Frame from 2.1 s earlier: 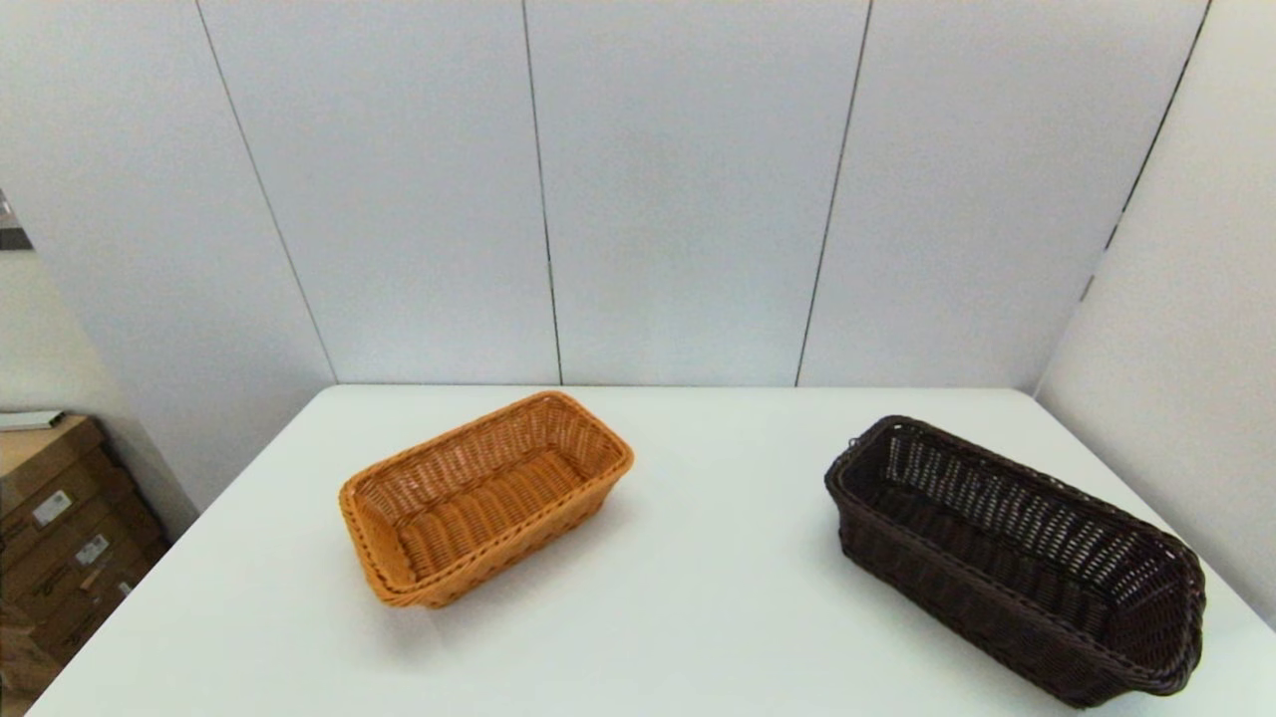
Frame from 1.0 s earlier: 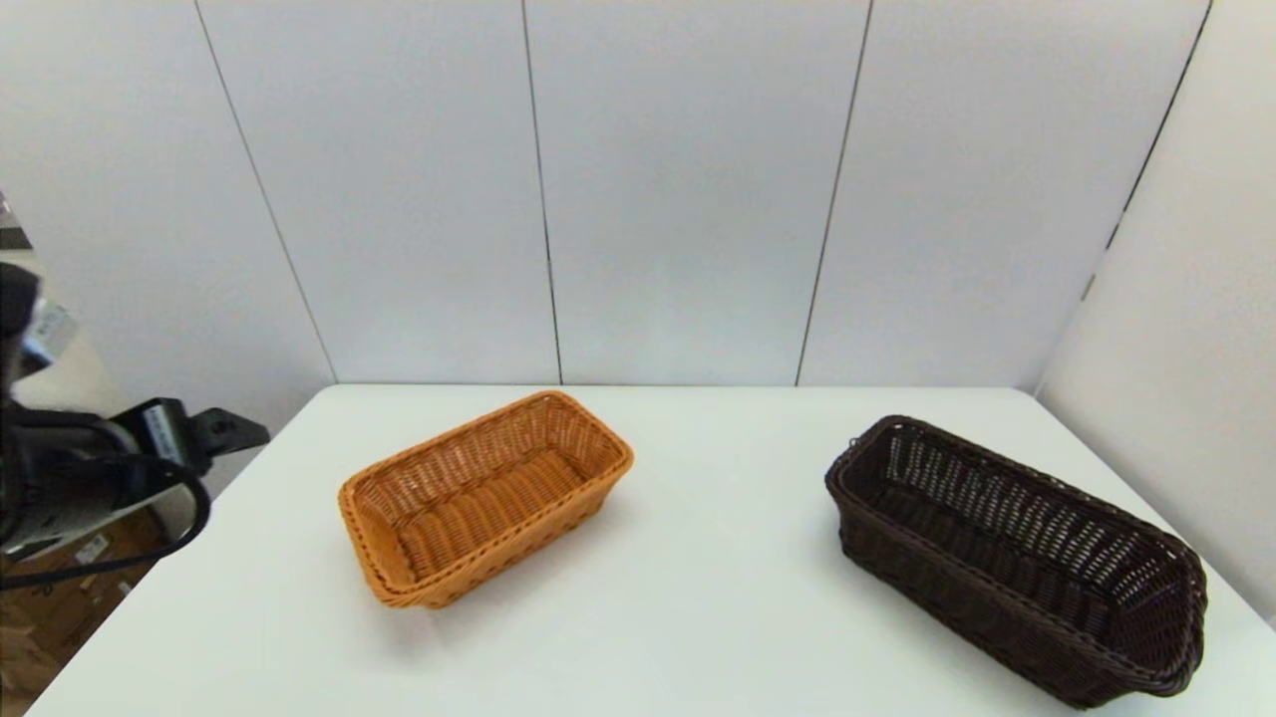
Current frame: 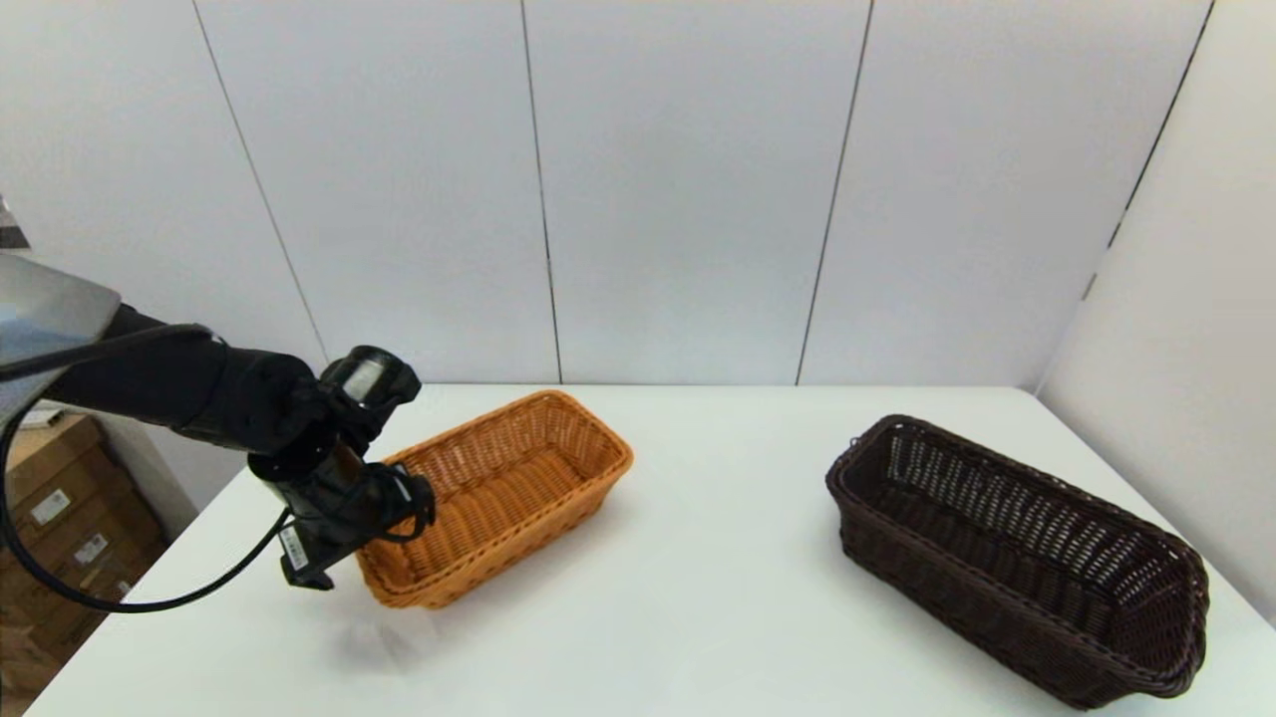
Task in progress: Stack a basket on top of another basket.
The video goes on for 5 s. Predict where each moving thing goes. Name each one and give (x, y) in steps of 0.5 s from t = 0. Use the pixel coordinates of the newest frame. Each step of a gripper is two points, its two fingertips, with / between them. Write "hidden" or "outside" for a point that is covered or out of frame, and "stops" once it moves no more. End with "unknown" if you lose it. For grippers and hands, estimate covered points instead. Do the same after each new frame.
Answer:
orange wicker basket: (486, 500) (486, 500) (488, 501) (513, 514) (515, 477) (537, 478) (593, 507) (695, 506) (680, 521) (655, 527) (657, 531)
robot's left gripper: (335, 583)/(425, 526) (336, 609)/(422, 550) (365, 597)/(406, 568) (391, 586)/(412, 570) (415, 531)/(424, 520) (416, 548)/(426, 539) (472, 505)/(484, 502) (572, 507)/(583, 505) (553, 539)/(564, 537) (525, 537)/(537, 535) (522, 547)/(556, 541)

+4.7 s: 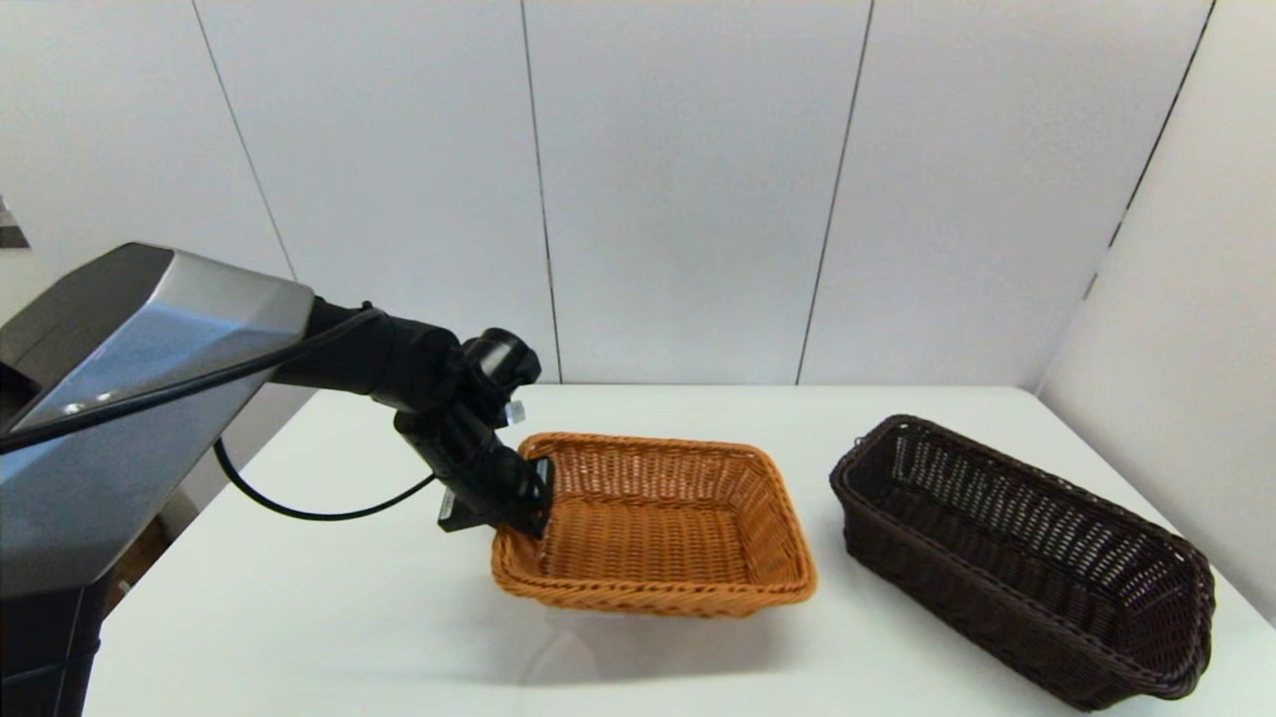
robot's left gripper: (529, 541)/(540, 539) (514, 547)/(566, 537) (430, 506)/(505, 487) (242, 482)/(342, 455) (31, 558)/(167, 532) outside outside outside outside outside outside

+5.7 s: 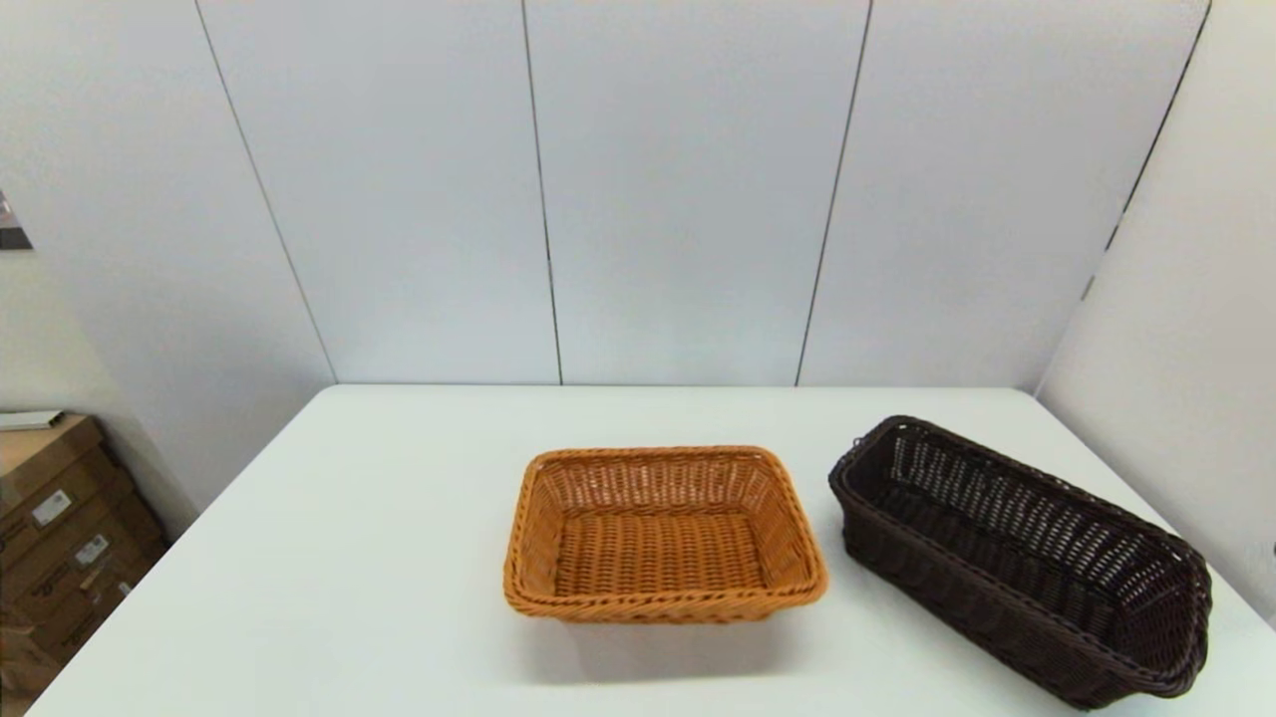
dark brown wicker basket: (1017, 560) (1017, 560) (1017, 560) (1017, 560) (1017, 560) (1017, 560) (1010, 555) (999, 537) (1020, 492) (1017, 452) (916, 432)
robot's right gripper: outside (1178, 588)/outside (1105, 592)/(1236, 700) (1083, 594)/(1198, 693) (1060, 602)/(1173, 691) (1082, 614)/(1200, 697) (1106, 635)/(1164, 677) (1111, 621)/(1124, 633) (1130, 579)/(1140, 591) (1137, 539)/(1145, 552) (1064, 502)/(1076, 514)

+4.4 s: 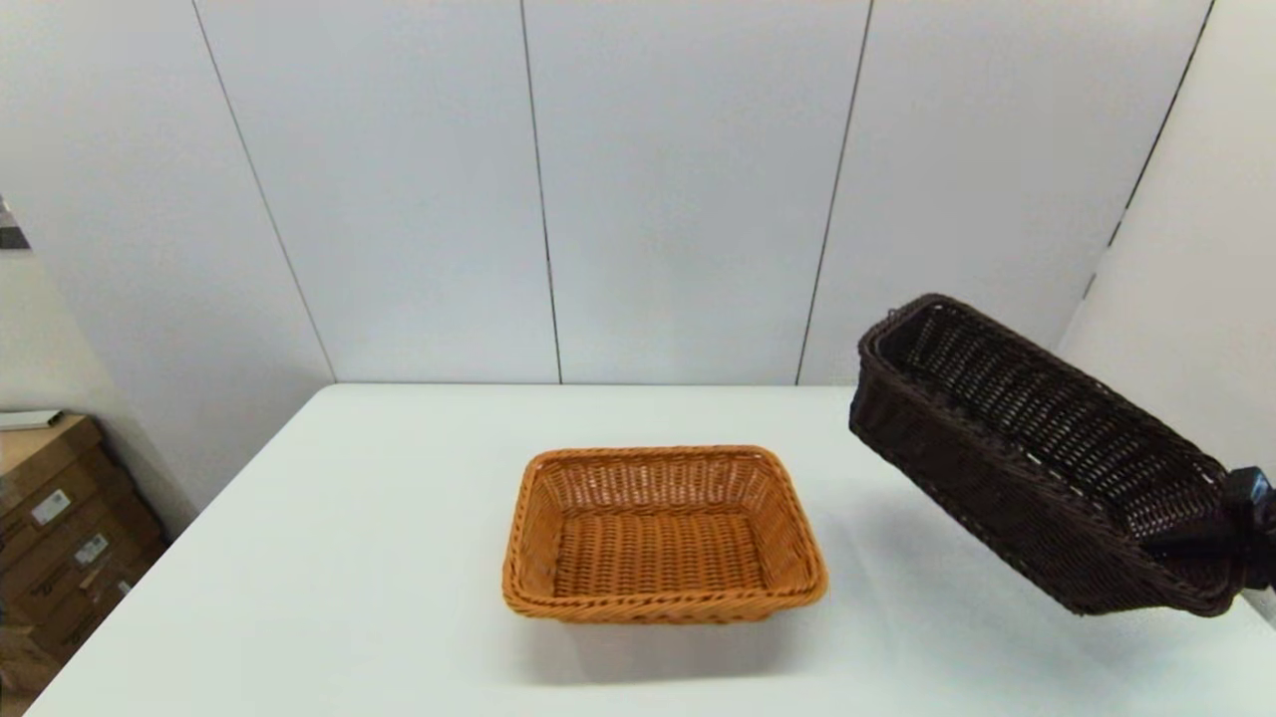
dark brown wicker basket: (1037, 456) (936, 436) (835, 416) (730, 431) (668, 467) (648, 479) (647, 488) (652, 498) stops
robot's right gripper: (1142, 551)/(1150, 565) (1082, 513)/(1094, 525) (982, 453)/(994, 462) (865, 441)/(878, 447) (794, 470)/(806, 474) (772, 477)/(783, 481) (770, 487)/(781, 491) (773, 500)/(784, 503) (755, 495)/(805, 511) (782, 409)/(853, 439) (952, 351)/(1035, 399)

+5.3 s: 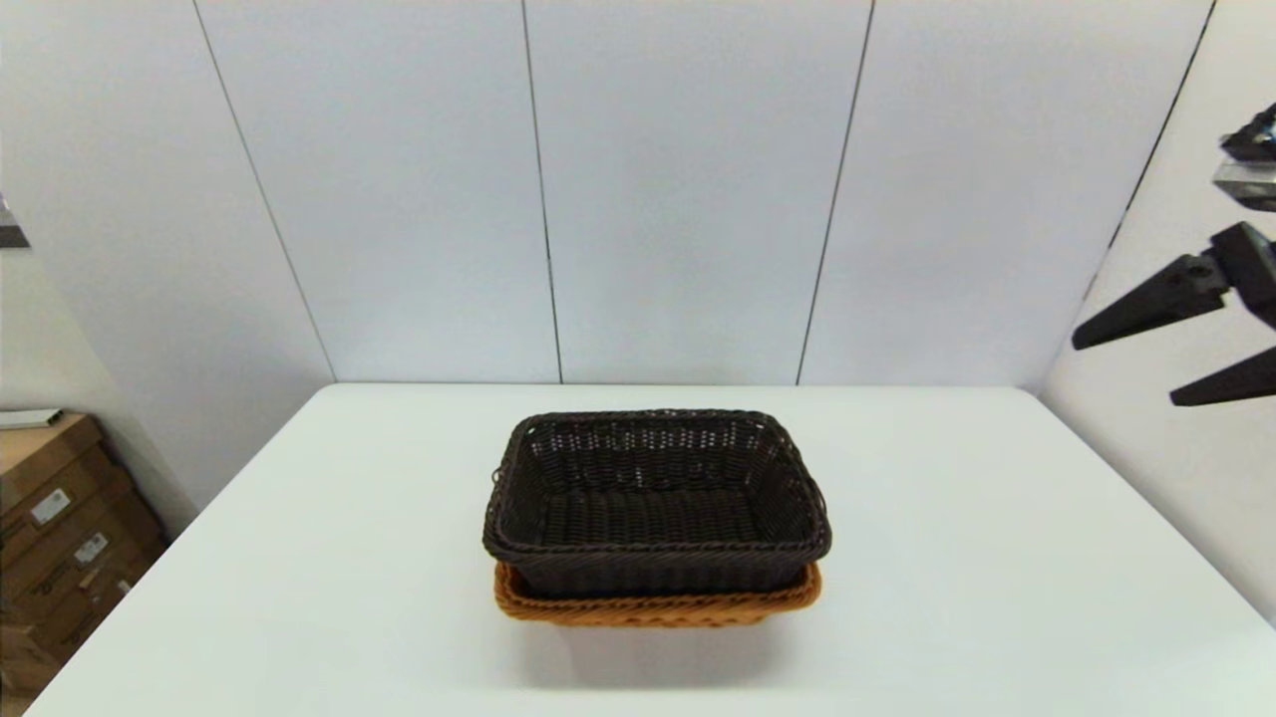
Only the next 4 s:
robot's right gripper: (1084, 343)/(1178, 397) outside outside outside outside outside outside stops

